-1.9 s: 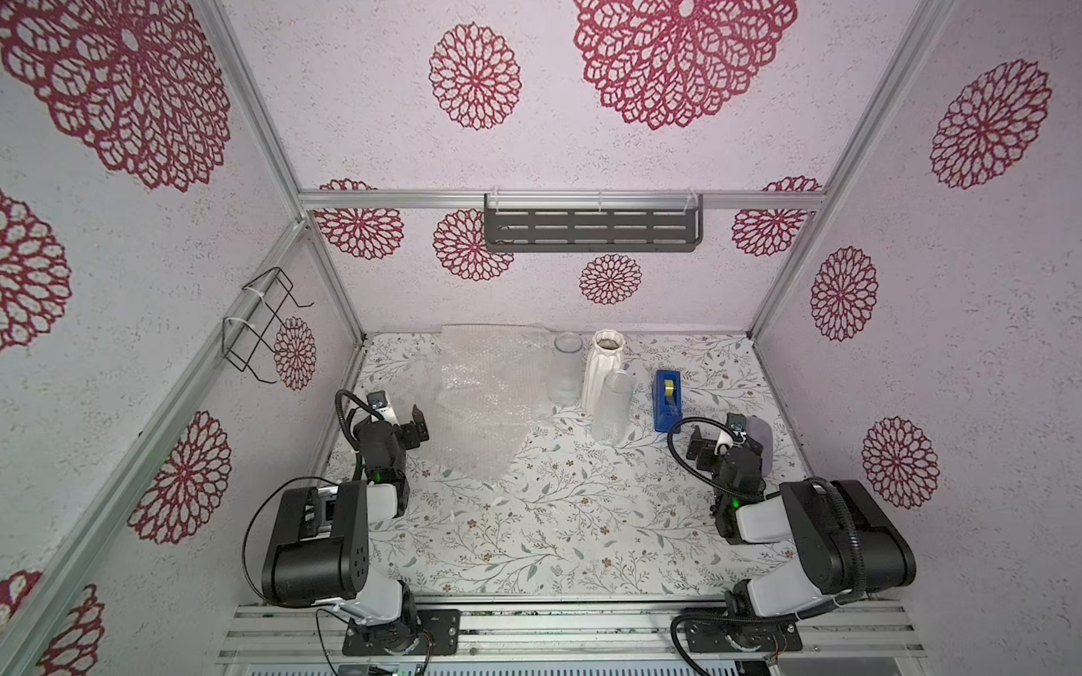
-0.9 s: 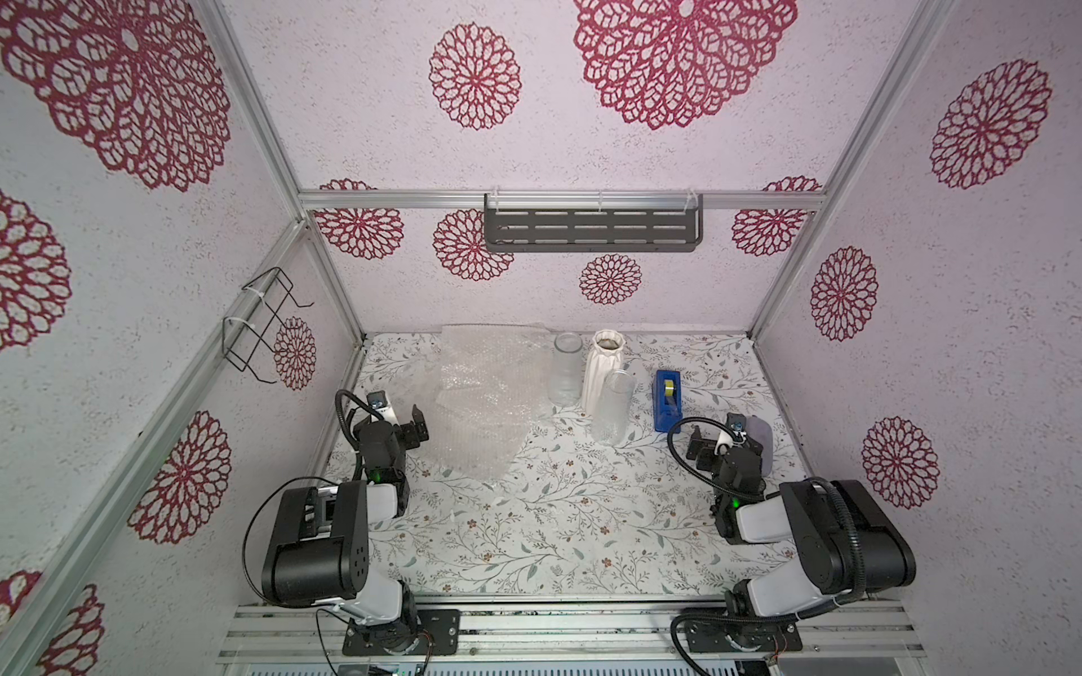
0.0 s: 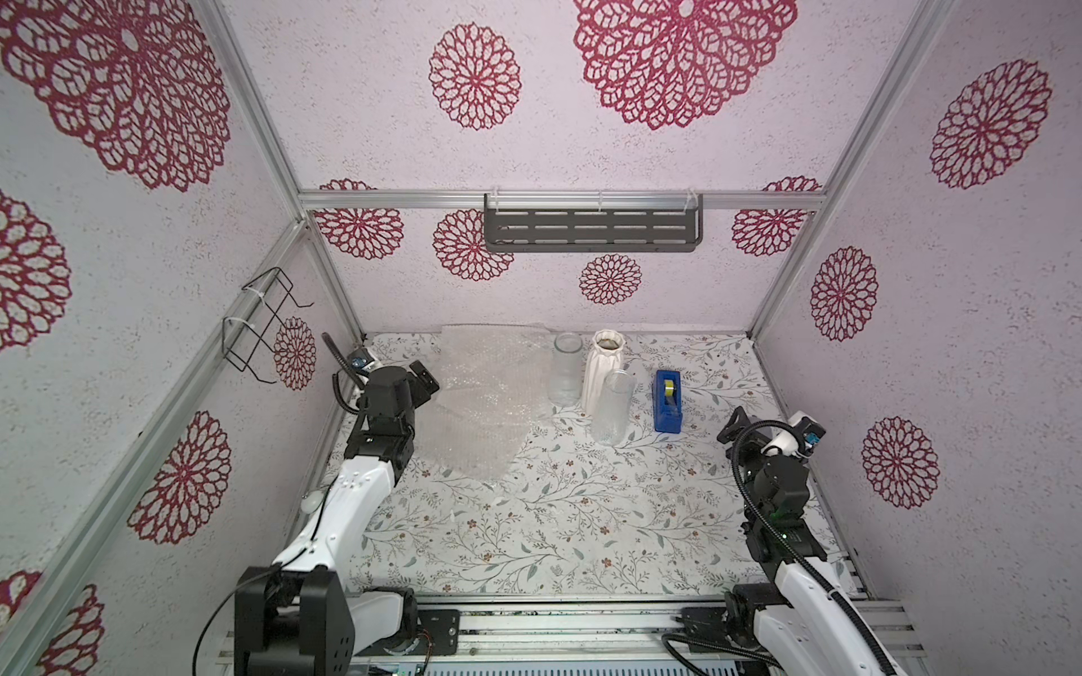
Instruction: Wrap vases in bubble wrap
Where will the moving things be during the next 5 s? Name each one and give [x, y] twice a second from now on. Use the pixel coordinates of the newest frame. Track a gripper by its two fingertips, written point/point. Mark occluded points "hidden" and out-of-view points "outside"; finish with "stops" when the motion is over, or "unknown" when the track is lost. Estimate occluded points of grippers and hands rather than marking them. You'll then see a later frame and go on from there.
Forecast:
bubble wrap sheet: [490, 392] [490, 392] [491, 398] [492, 405] [499, 425] [506, 443] [506, 443] [495, 436] [485, 432] [548, 474] [555, 530]
robot's left gripper: [382, 389]/[419, 364] [427, 416]/[450, 398] [442, 386]/[443, 385] [464, 435]/[465, 434] [439, 508]/[471, 479] [423, 465]/[458, 438] [436, 458]/[461, 436] [452, 427]/[452, 427] [461, 337]/[463, 337] [571, 458]/[572, 459] [557, 478]/[597, 511]
robot's right gripper: [737, 409]/[778, 434] [724, 433]/[765, 458] [719, 433]/[759, 456] [710, 426]/[750, 447] [658, 430]/[699, 440] [588, 441]/[629, 438] [567, 464]/[605, 455] [567, 465]/[606, 455] [598, 429]/[644, 427] [683, 424]/[733, 438] [660, 439]/[709, 446]

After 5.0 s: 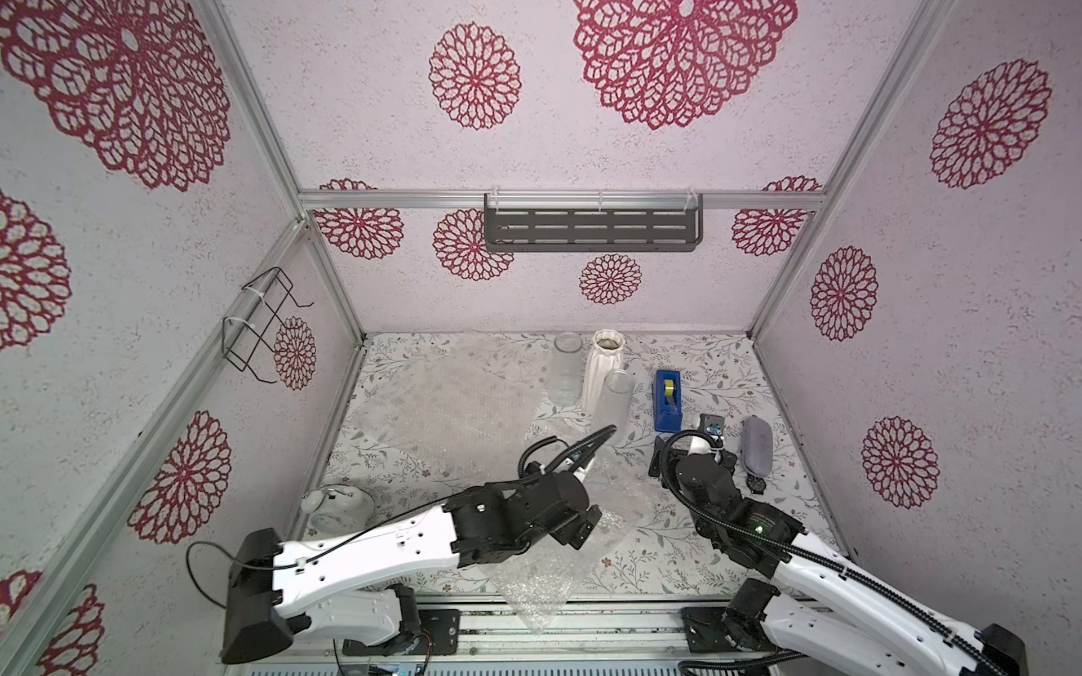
bubble wrap sheet: [555, 534] [551, 534] [537, 525] [503, 493] [512, 501] [513, 509] [511, 518] stops
robot's left gripper: [552, 476]/[594, 508] [486, 522]/[515, 515] [486, 509]/[503, 503] [464, 439]/[488, 432] [457, 494]/[482, 481] [453, 495]/[474, 485] [485, 434]/[502, 429] [477, 429]/[501, 420] [408, 484]/[446, 459] [420, 500]/[447, 477] [447, 458]/[448, 458]
robot's right gripper: [657, 440]/[706, 446] [601, 466]/[643, 462] [594, 490]/[634, 483] [566, 506]/[605, 496] [558, 455]/[597, 445] [561, 471]/[597, 457] [562, 515]/[600, 500] [574, 468]/[614, 457] [541, 454]/[574, 437] [533, 462]/[558, 448] [549, 486]/[560, 480]

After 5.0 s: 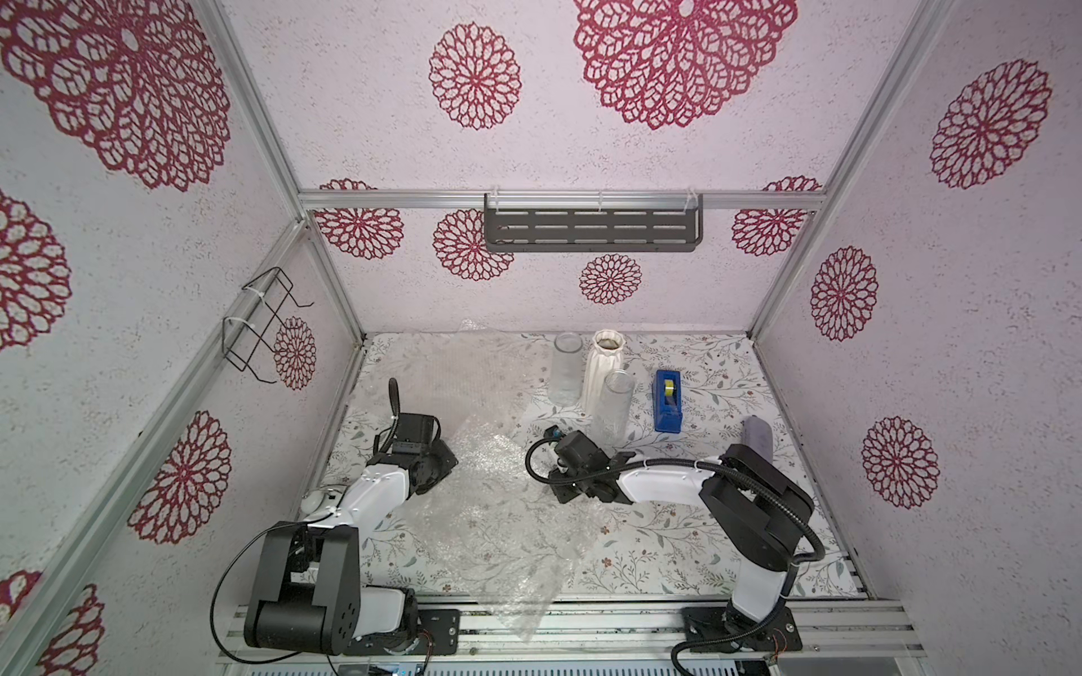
bubble wrap sheet: [504, 521] [494, 484] [498, 466] stops
robot's left gripper: [446, 465]/[447, 464] [473, 397]/[474, 396] [498, 392]/[500, 391] [509, 397]/[512, 395] [470, 389]/[499, 375] [426, 453]/[456, 433] [447, 476]/[473, 459] [470, 461]/[496, 446] [456, 464]/[486, 446] [457, 461]/[487, 444] [449, 466]/[479, 448]
robot's right gripper: [549, 483]/[560, 477] [547, 489]/[554, 485] [559, 487]/[570, 481] [545, 489]/[565, 477] [555, 499]/[577, 485] [578, 468]/[608, 454] [623, 450]/[665, 440] [607, 427]/[646, 413] [598, 417]/[635, 403] stops

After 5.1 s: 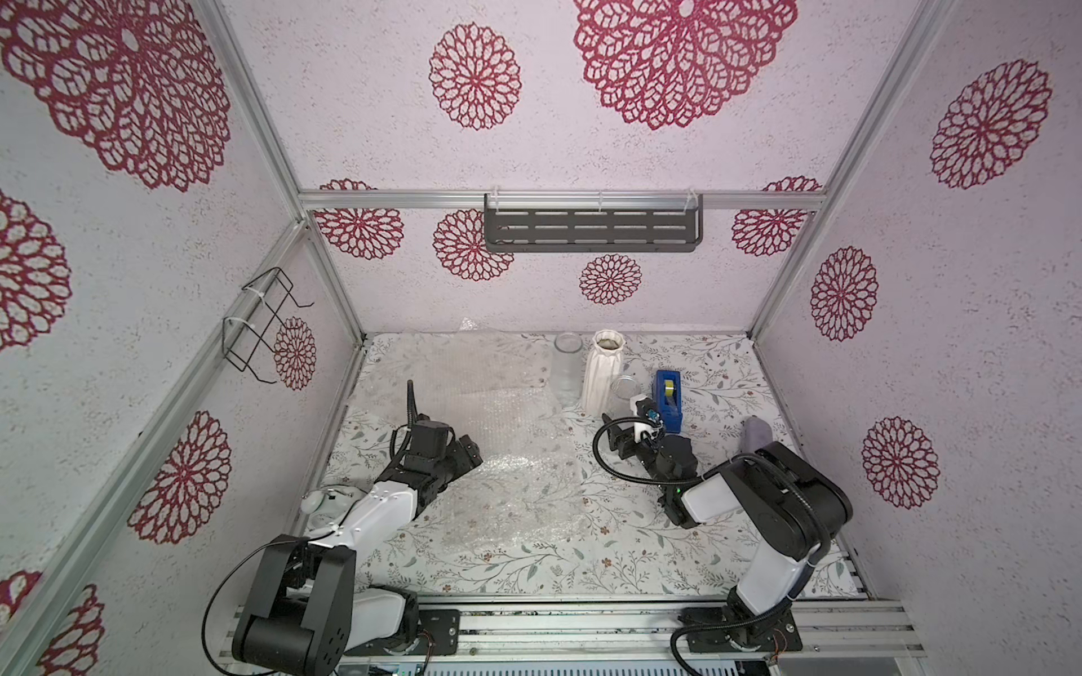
clear glass vase: [619, 412] [597, 428] [538, 472] [517, 499] stops
robot's left gripper: [446, 466]/[476, 448] [432, 471]/[462, 449] [408, 472]/[439, 448] [393, 478]/[427, 451] [397, 484]/[432, 457] [421, 485]/[455, 463] [459, 504]/[488, 488] [475, 506]/[498, 495] [486, 499]/[504, 491] [476, 486]/[495, 478] [462, 498]/[493, 483]
robot's right gripper: [605, 415]/[633, 404] [582, 437]/[610, 416] [546, 483]/[561, 450] [531, 510]/[532, 475] [525, 521]/[518, 479] [533, 515]/[544, 468] [579, 472]/[620, 461] [565, 487]/[597, 484] [552, 496]/[578, 492] [541, 493]/[568, 485] [529, 493]/[563, 481]

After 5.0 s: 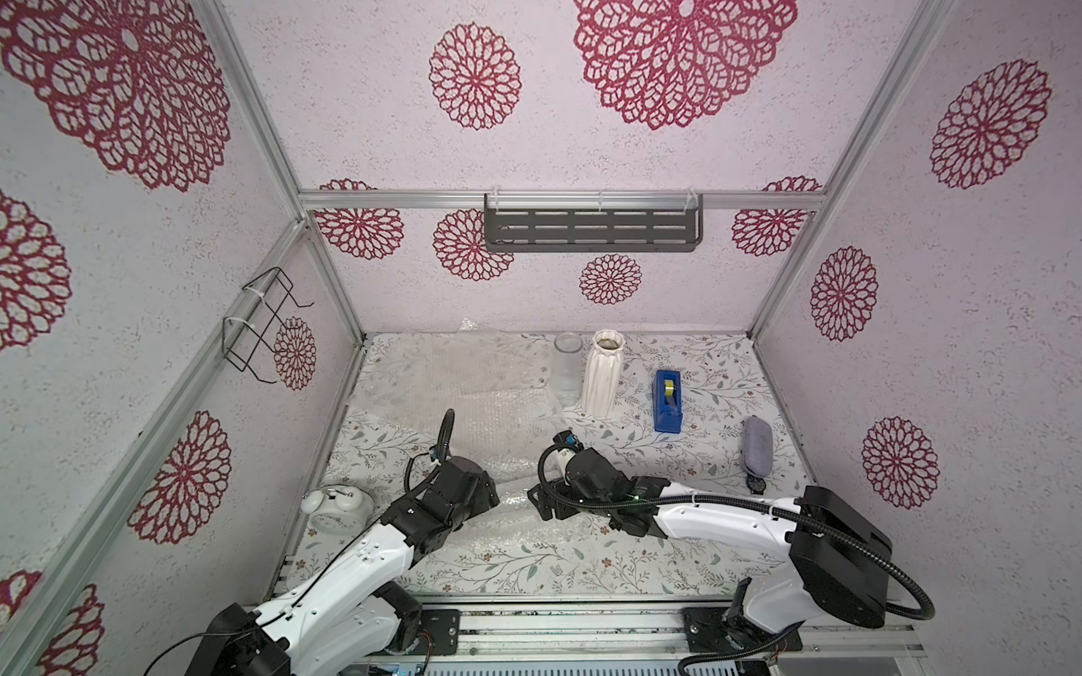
clear glass vase: [514, 499] [514, 495] [514, 495] [514, 495] [513, 495] [512, 493] [511, 487] [511, 481] stops
robot's left gripper: [462, 498]/[493, 483] [441, 496]/[476, 476] [439, 496]/[473, 476] [443, 495]/[476, 476] [447, 495]/[481, 477] [453, 486]/[487, 472] [467, 477]/[496, 467] [471, 472]/[497, 465] [476, 466]/[500, 459] [482, 465]/[500, 460] [486, 462]/[502, 458]
robot's right gripper: [529, 493]/[563, 481] [552, 511]/[581, 488] [530, 563]/[542, 536] [527, 547]/[532, 534] [526, 533]/[527, 531] [523, 512]/[524, 510] [523, 500]/[524, 499] [523, 489]/[524, 487] [523, 479]/[528, 473] [521, 472]/[522, 470] [520, 465]/[522, 463]

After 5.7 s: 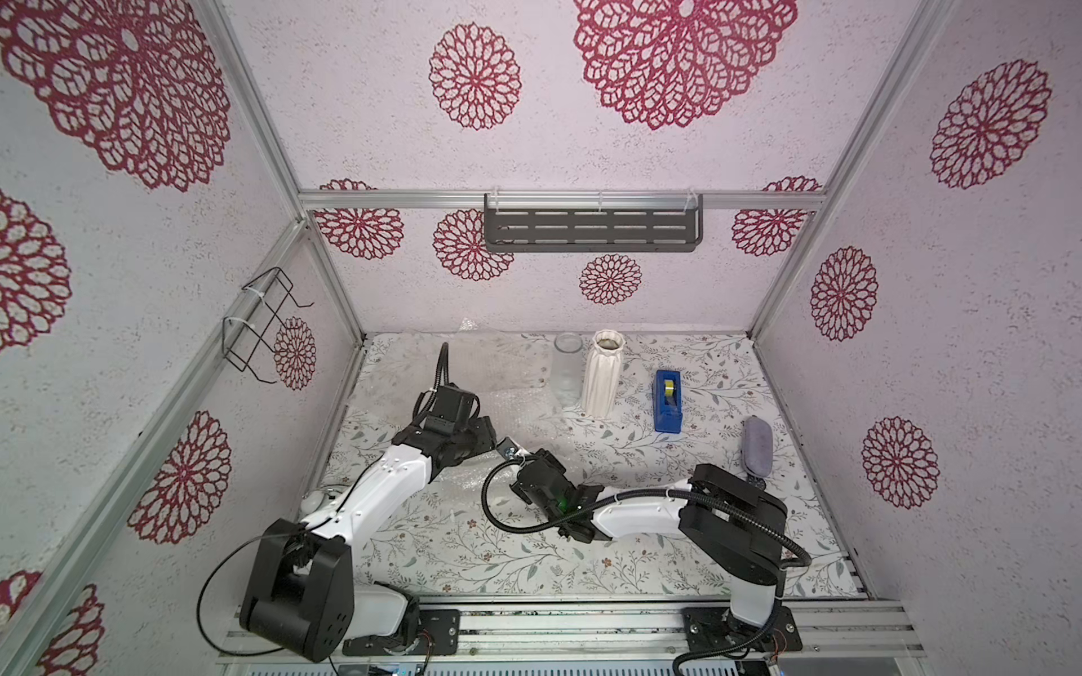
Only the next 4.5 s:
robot's left gripper: [467, 443]/[493, 433] [444, 482]/[469, 469] [452, 488]/[480, 474] [451, 477]/[481, 463] [452, 476]/[482, 462] [453, 477]/[483, 463] [451, 475]/[482, 461] [446, 470]/[477, 456] stops
robot's right gripper: [521, 454]/[524, 451] [521, 451]/[525, 448] [521, 451]/[526, 447] [521, 447]/[533, 438] [526, 476]/[542, 443] stops

